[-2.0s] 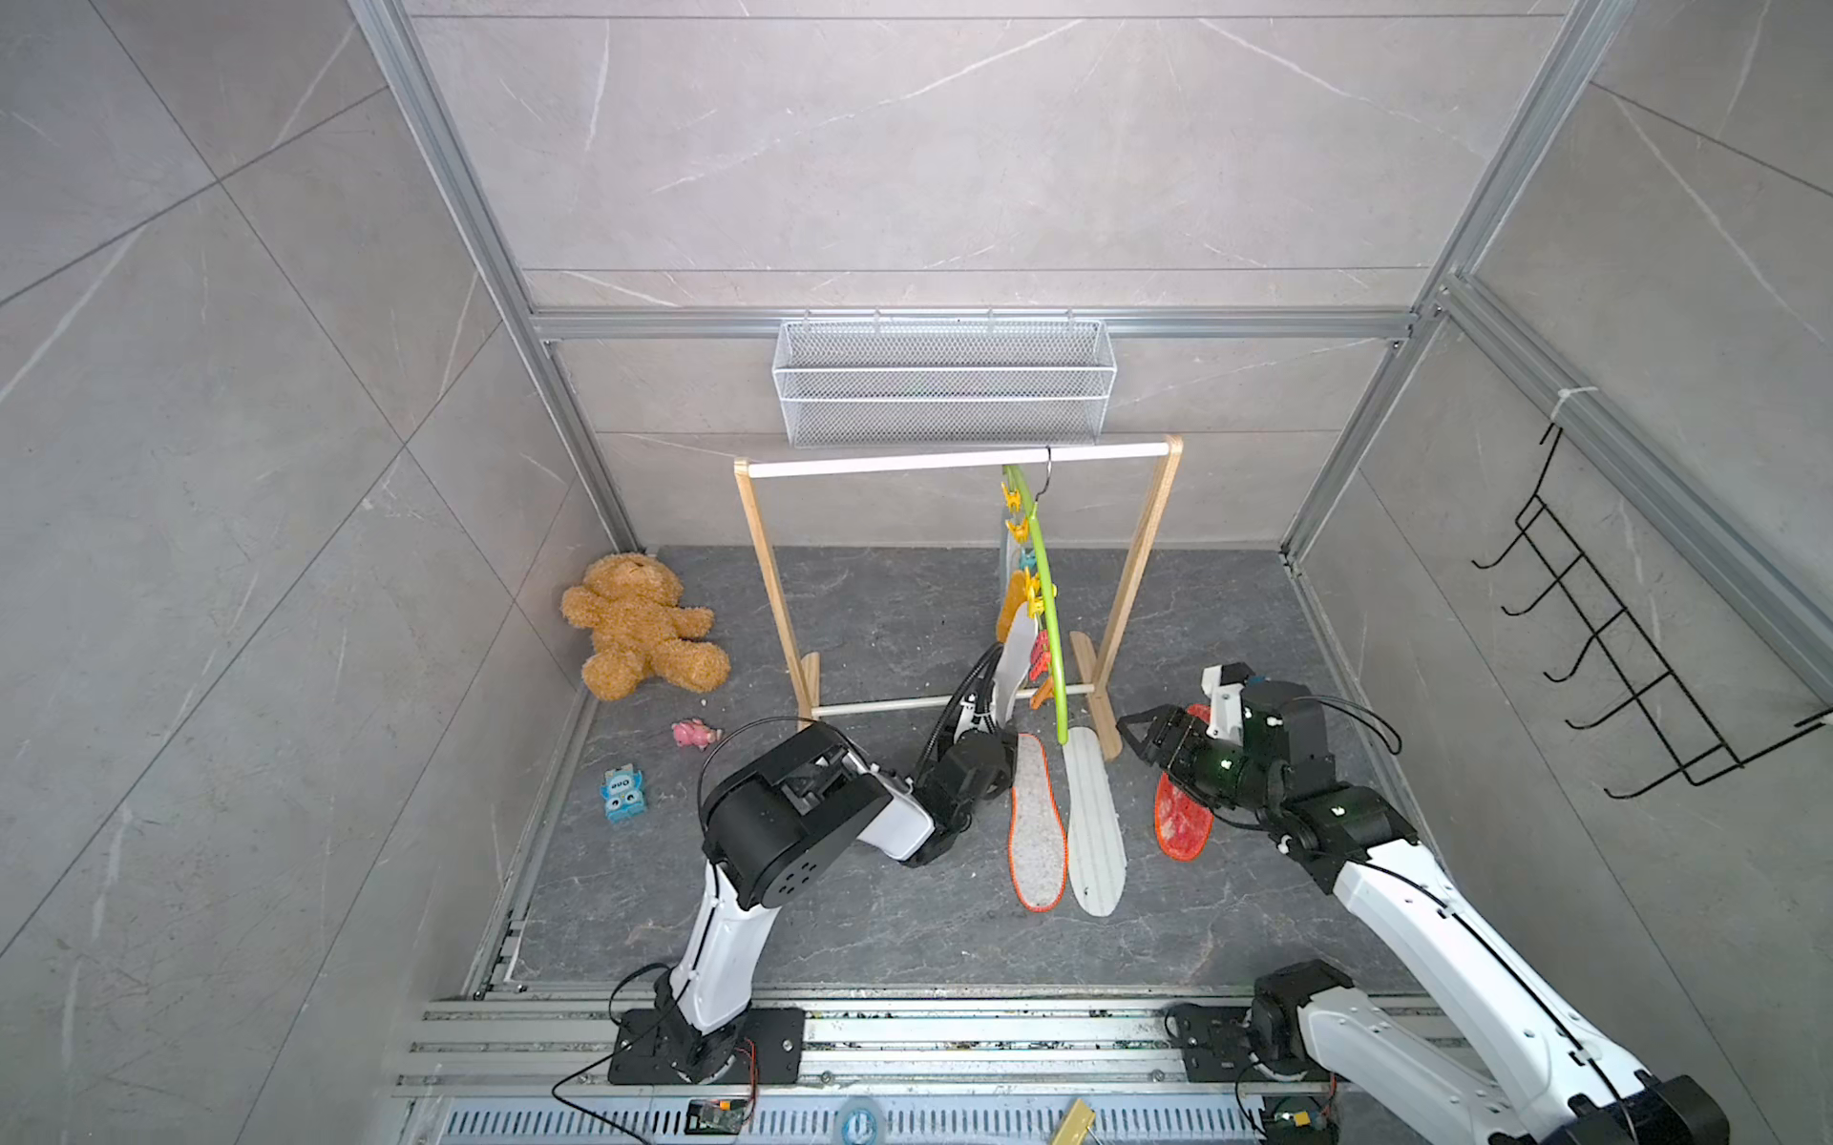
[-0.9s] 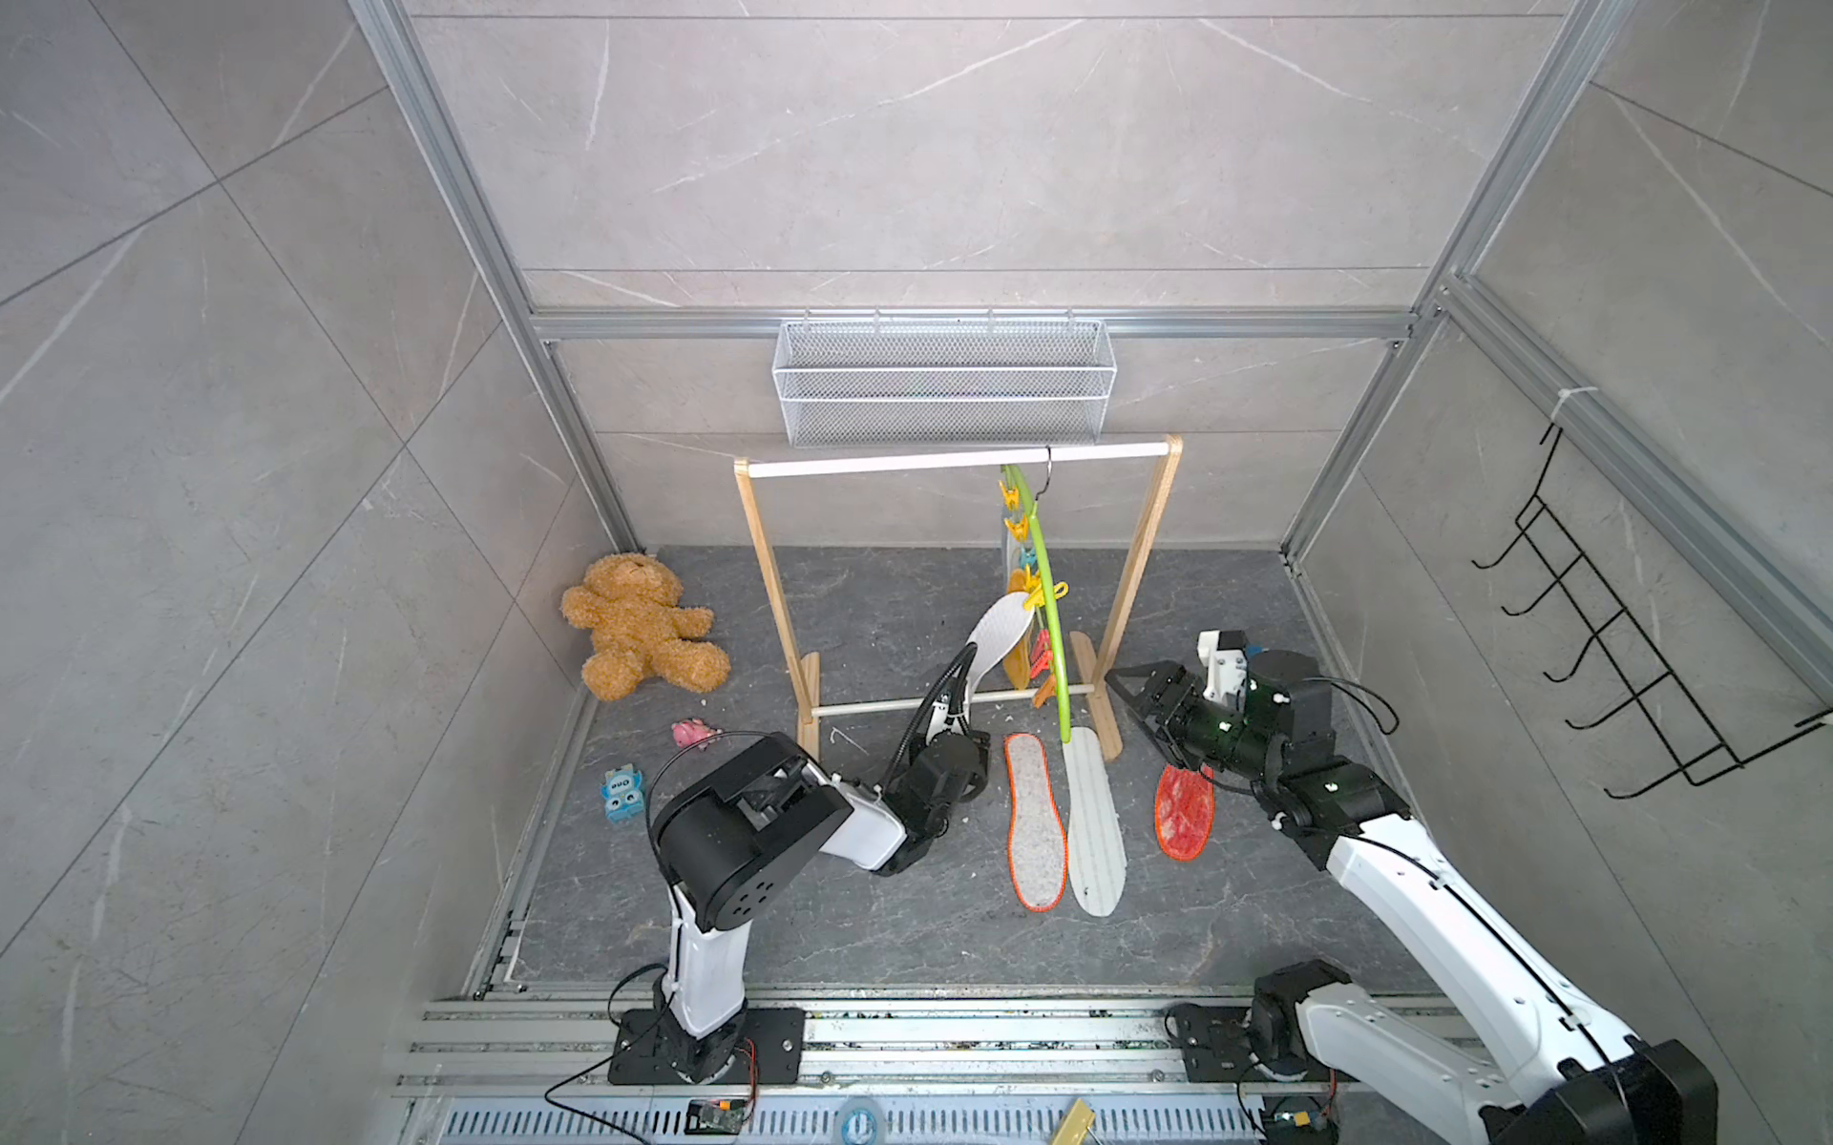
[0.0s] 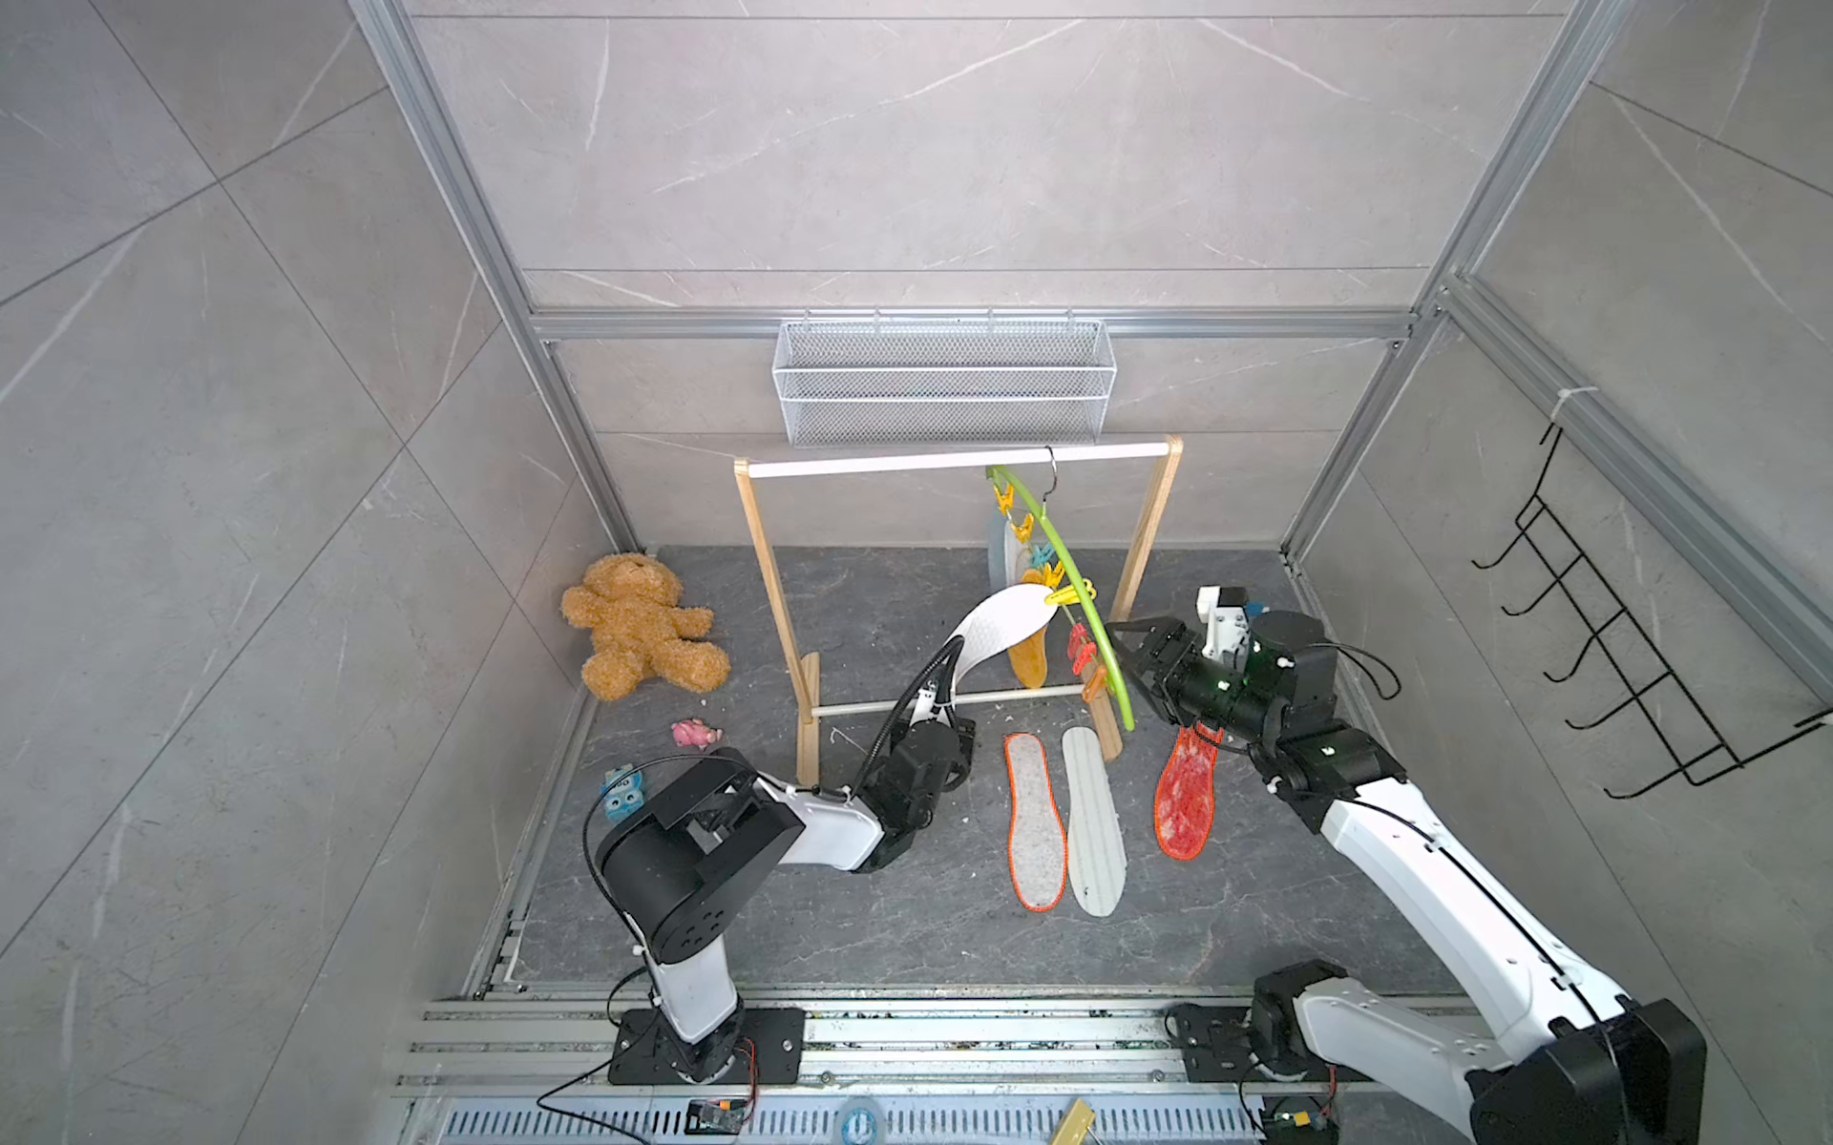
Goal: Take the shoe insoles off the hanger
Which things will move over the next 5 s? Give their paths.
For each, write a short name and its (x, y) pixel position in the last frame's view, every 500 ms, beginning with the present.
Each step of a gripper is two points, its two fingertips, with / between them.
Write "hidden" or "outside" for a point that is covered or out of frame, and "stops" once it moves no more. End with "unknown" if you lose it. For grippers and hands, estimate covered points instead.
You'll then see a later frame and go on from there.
white insole: (994, 624) (991, 624) (989, 624) (988, 624) (988, 624) (984, 626) (959, 631) (922, 638) (914, 635) (902, 627) (919, 624)
left gripper: (945, 687)/(957, 690) (942, 687)/(954, 690) (941, 685)/(952, 688) (939, 684)/(951, 687) (939, 684)/(951, 687) (934, 688)/(945, 691) (924, 693)/(935, 696) (911, 700)/(923, 702) stops
right gripper: (1105, 624)/(1117, 650) (1094, 598)/(1105, 621) (1091, 588)/(1100, 612) (1087, 580)/(1095, 605) (1082, 578)/(1091, 604) (1073, 582)/(1080, 602) (1066, 585)/(1072, 600) (1059, 589)/(1066, 603) (1051, 590)/(1063, 613) (1068, 584)/(1086, 618) (1088, 558)/(1103, 584)

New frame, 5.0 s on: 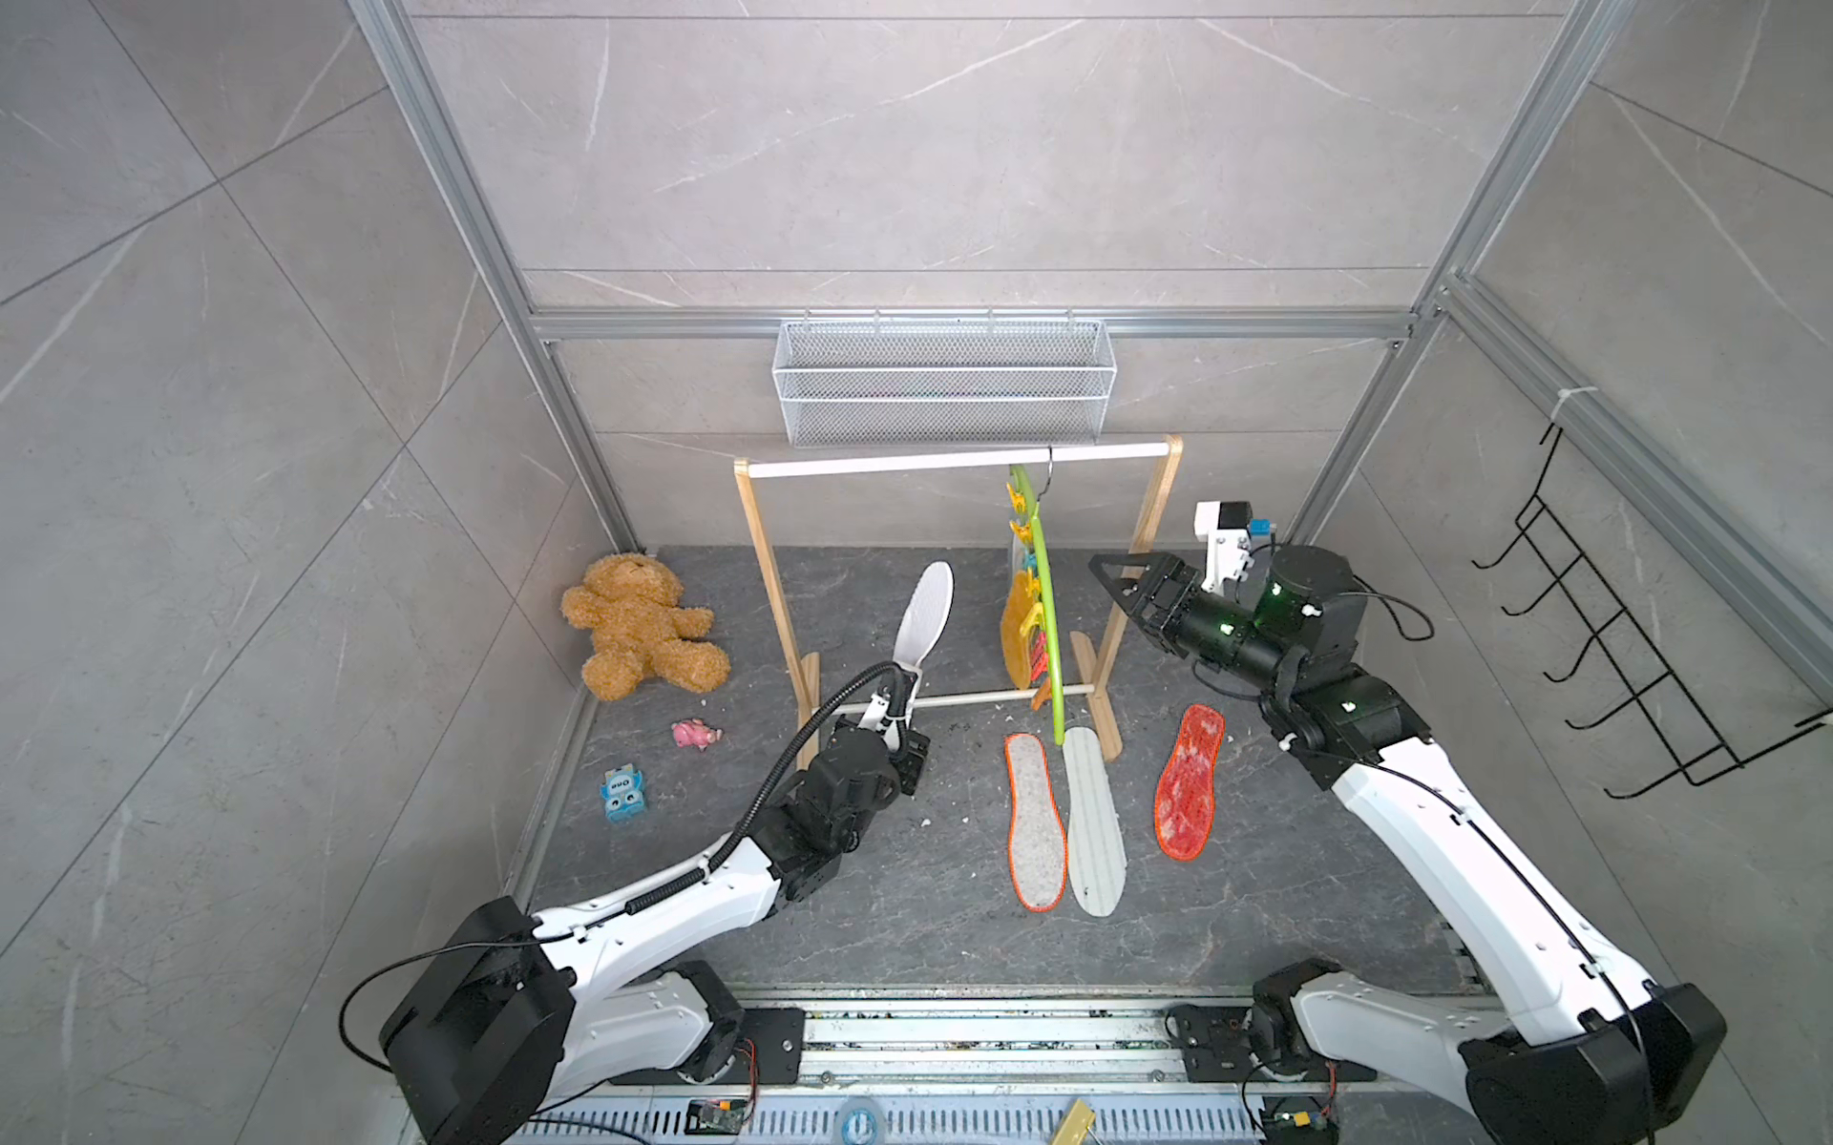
white insole: (919, 624) (921, 619) (923, 614) (925, 610) (937, 634) (935, 665) (929, 684) (927, 694) (925, 710) (939, 753) (939, 779)
left gripper: (902, 693)/(914, 696) (901, 690)/(914, 693) (900, 687)/(914, 690) (899, 684)/(914, 687) (914, 672)/(912, 685) (916, 667)/(911, 681) (914, 668)/(911, 680) (914, 671)/(911, 682) (914, 681)/(911, 690) (928, 724)/(925, 736) (928, 753)/(925, 764)
right gripper: (1088, 558)/(1103, 584) (1045, 572)/(1058, 595) (1002, 587)/(1013, 607) (959, 601)/(968, 618) (972, 620)/(976, 631) (973, 642)/(976, 651) (970, 653)/(972, 662) (967, 655)/(970, 663) (965, 650)/(971, 667) (1005, 615)/(1022, 638) (1105, 584)/(1120, 630)

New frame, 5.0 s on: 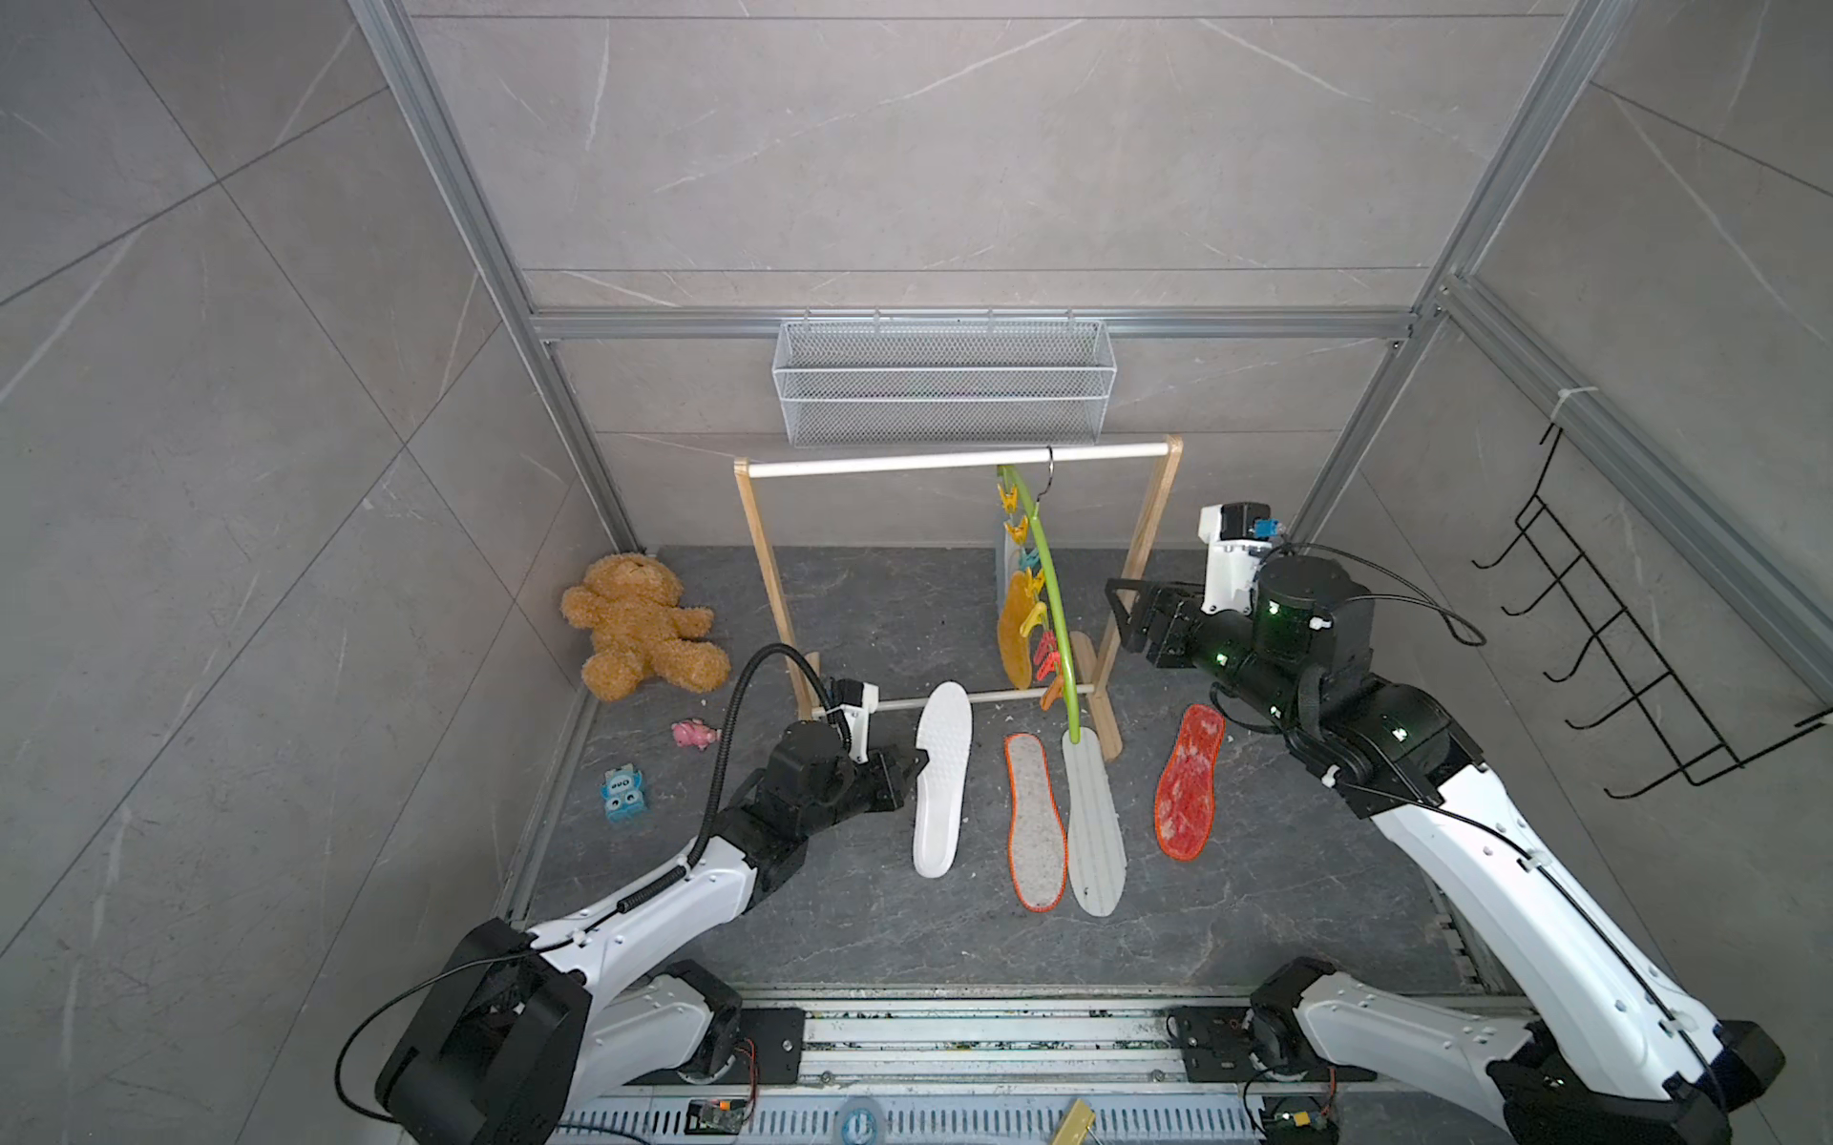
white insole: (939, 779) (948, 793) (957, 804) (970, 808) (983, 812) stops
left gripper: (928, 753)/(925, 764) (936, 767)/(934, 779) (945, 776)/(942, 787) (957, 780)/(954, 791) (969, 784)/(966, 795) (973, 781)/(966, 806) (969, 768)/(961, 804) (956, 741)/(952, 782) (974, 706)/(972, 751) (1001, 698)/(1001, 742) (1017, 693)/(1021, 733)
right gripper: (1105, 584)/(1120, 630) (1149, 610)/(1157, 656) (1146, 644)/(1157, 687) (1142, 657)/(1154, 697) (1138, 670)/(1152, 708) (1135, 673)/(1150, 710) (1130, 671)/(1146, 708) (1121, 666)/(1140, 703) (1117, 664)/(1137, 701) (1127, 664)/(1147, 701) (1131, 671)/(1152, 708)

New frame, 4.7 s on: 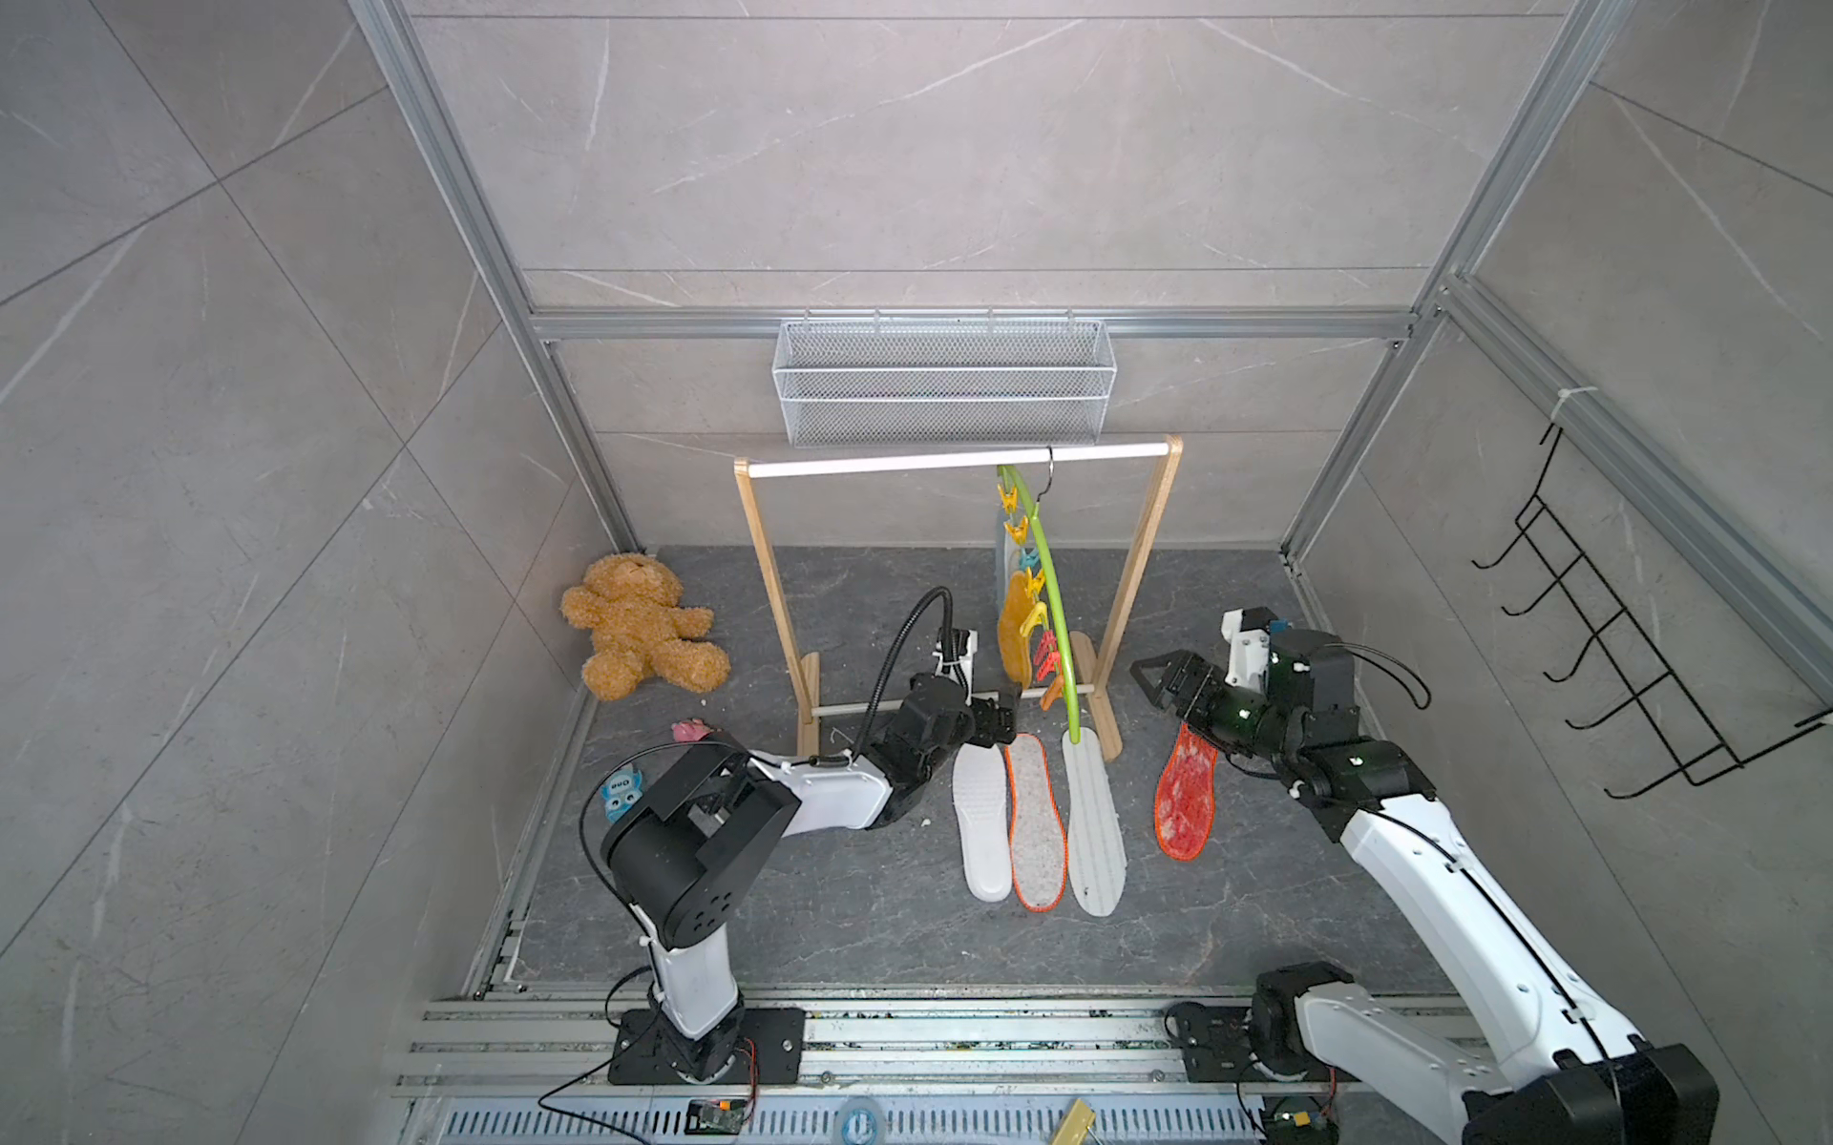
yellow insole: (1017, 630) (1018, 630) (1019, 629) (1015, 625) (1007, 618) (998, 611) (982, 601) (977, 593) stops
left gripper: (1011, 698)/(1011, 741) (1021, 689)/(1027, 727) (1026, 680)/(1038, 709) (1016, 674)/(1027, 682) (998, 668)/(1010, 674) (980, 662)/(992, 666) (959, 653)/(971, 656) (948, 641)/(959, 644) (954, 633)/(965, 635) stops
right gripper: (1131, 664)/(1151, 701) (1131, 675)/(1153, 712) (1131, 684)/(1154, 721) (1131, 683)/(1154, 720) (1128, 680)/(1153, 714) (1126, 676)/(1152, 708) (1120, 650)/(1143, 681) (1126, 621)/(1143, 650) (1086, 598)/(1097, 630) (1080, 589)/(1090, 617) (1075, 583)/(1083, 608)

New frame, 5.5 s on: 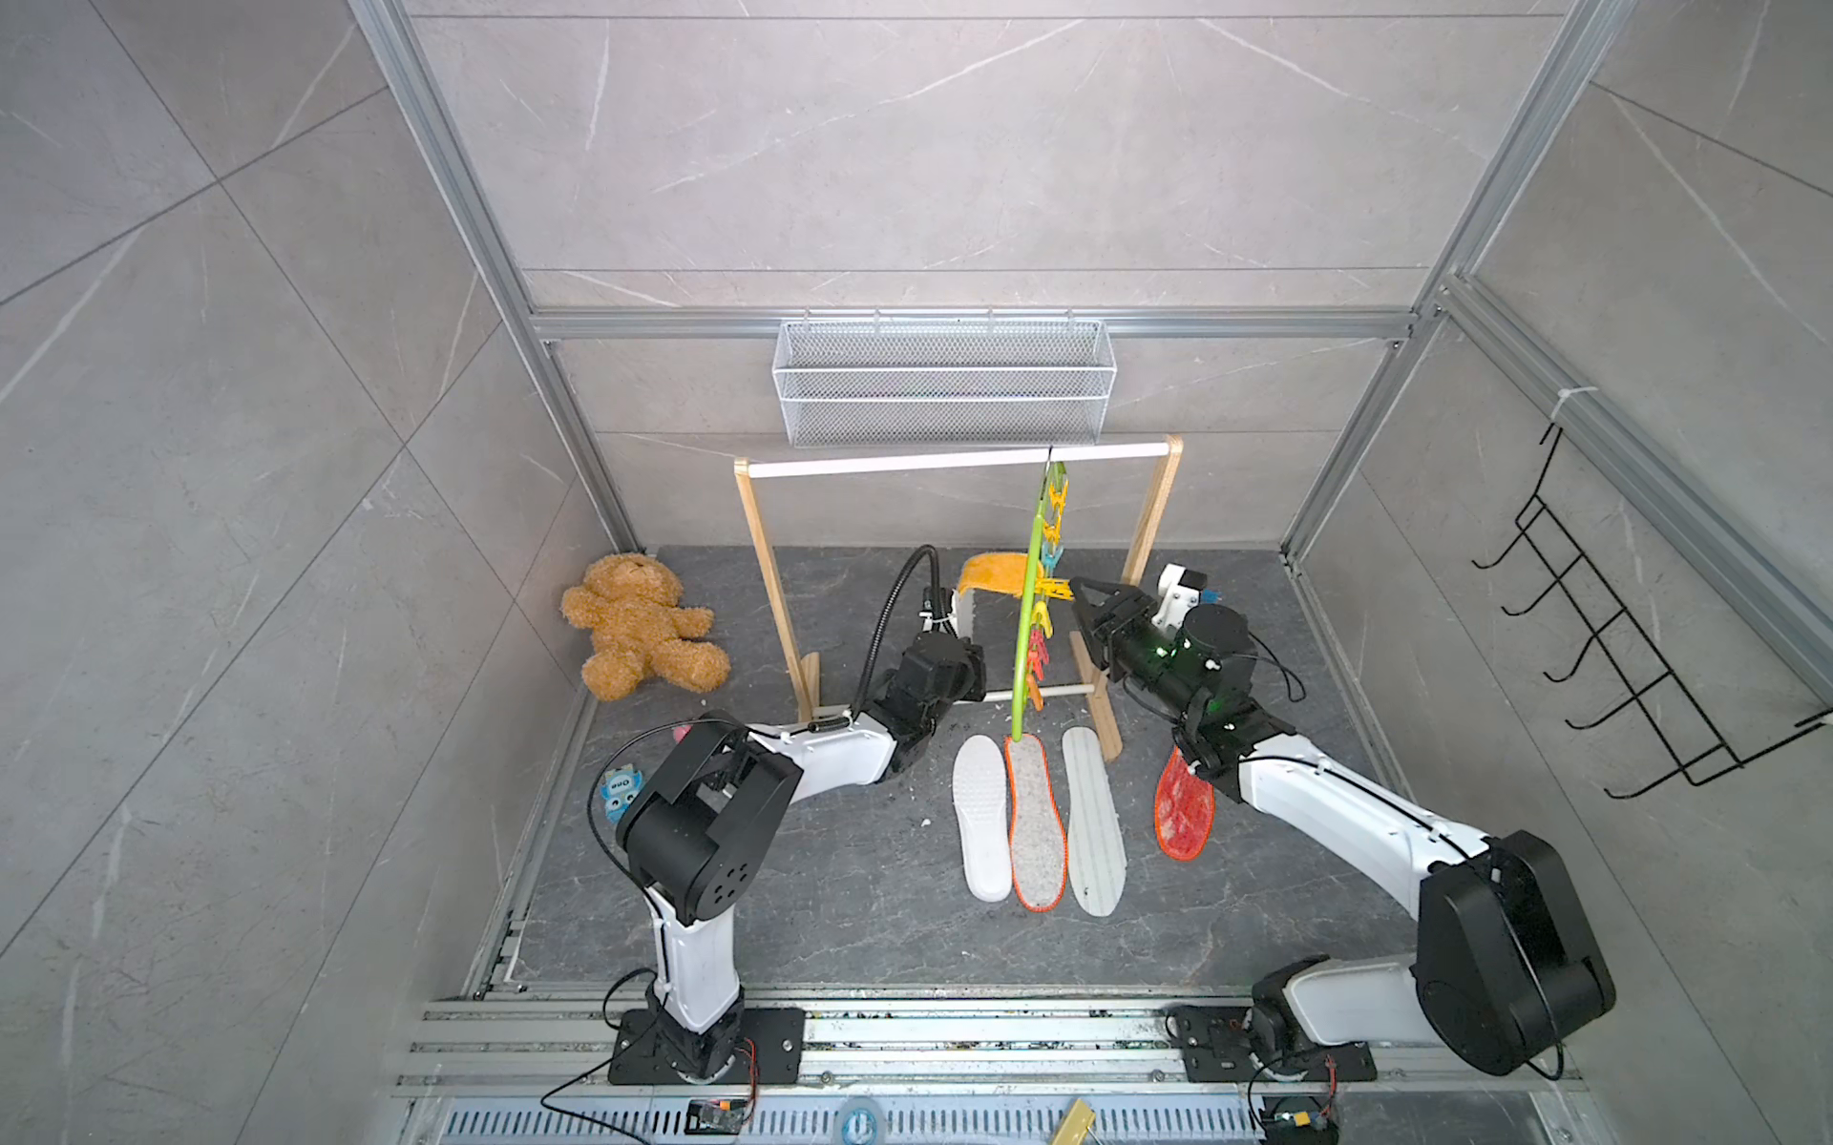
yellow insole: (991, 584) (991, 584) (991, 584) (989, 584) (980, 584) (967, 584) (954, 584) (946, 586) (949, 592) (959, 601) (968, 581)
left gripper: (959, 624)/(971, 627) (959, 624)/(971, 627) (961, 624)/(972, 627) (960, 624)/(971, 627) (952, 626)/(964, 629) (941, 632)/(953, 635) (930, 637)/(942, 640) (918, 642)/(930, 645) (913, 647)/(924, 650) (911, 653)/(922, 656) (919, 635)/(931, 638)
right gripper: (1071, 581)/(1077, 604) (1067, 577)/(1073, 602) (1064, 575)/(1069, 596) (1063, 575)/(1066, 593) (1061, 575)/(1065, 592) (1058, 574)/(1062, 591) (1055, 573)/(1060, 590) (1081, 573)/(1088, 602) (1094, 569)/(1105, 599) (1088, 558)/(1105, 587) (1017, 584)/(1028, 604)

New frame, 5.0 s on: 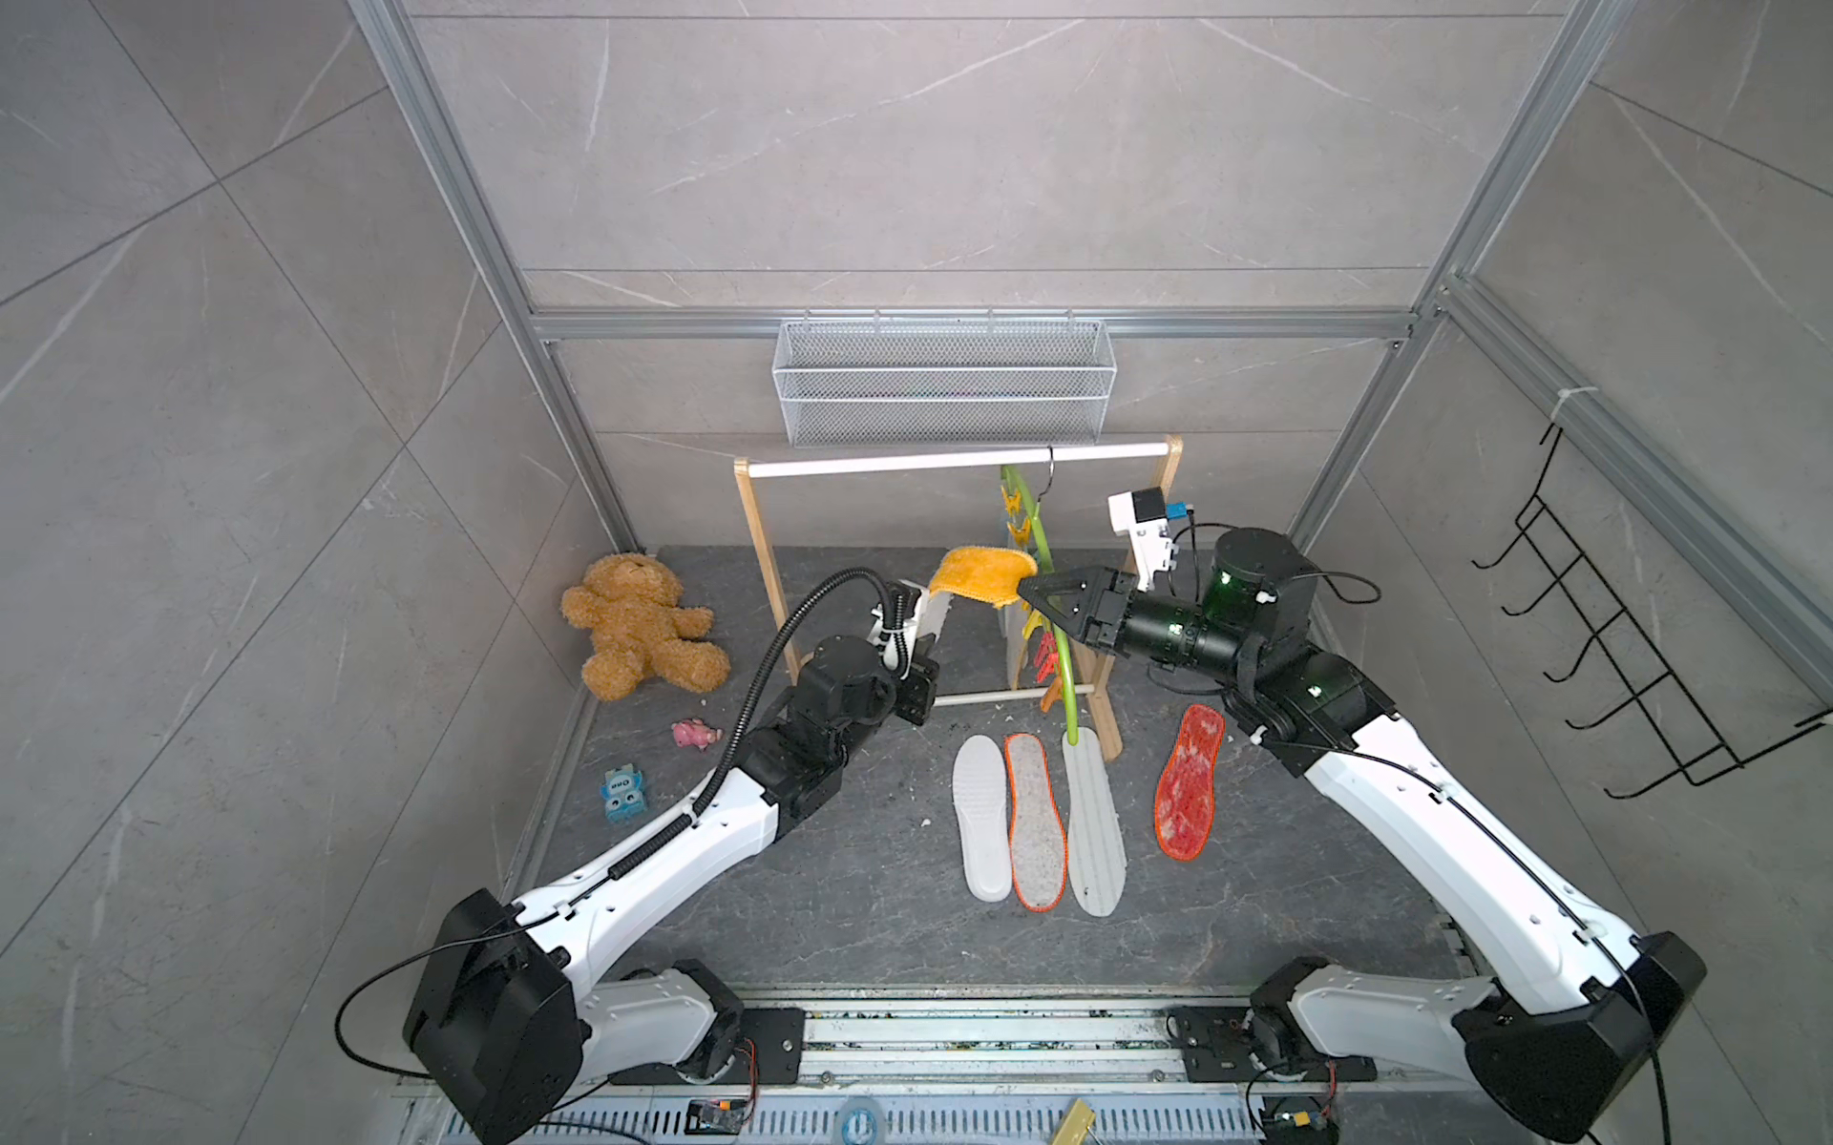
yellow insole: (968, 581) (974, 581) (988, 590) (973, 586) (957, 584) (952, 582) (939, 593) (935, 600) (938, 626) (929, 674) (922, 721)
left gripper: (919, 635)/(931, 638) (919, 635)/(936, 641) (897, 650)/(902, 690) (890, 622)/(896, 661) (894, 610)/(919, 633) (898, 603)/(922, 627) (916, 587)/(928, 621) (933, 596)/(930, 612) (939, 617)/(933, 628) (936, 663)/(930, 675) (934, 713)/(928, 724)
right gripper: (1017, 584)/(1028, 604) (1014, 584)/(1020, 595) (1005, 581)/(1011, 593) (990, 579)/(995, 591) (968, 581)/(974, 593) (968, 588)/(974, 599) (968, 613)/(974, 624) (973, 613)/(979, 624) (981, 601)/(1000, 635) (999, 595)/(1033, 647) (1022, 595)/(1057, 650)

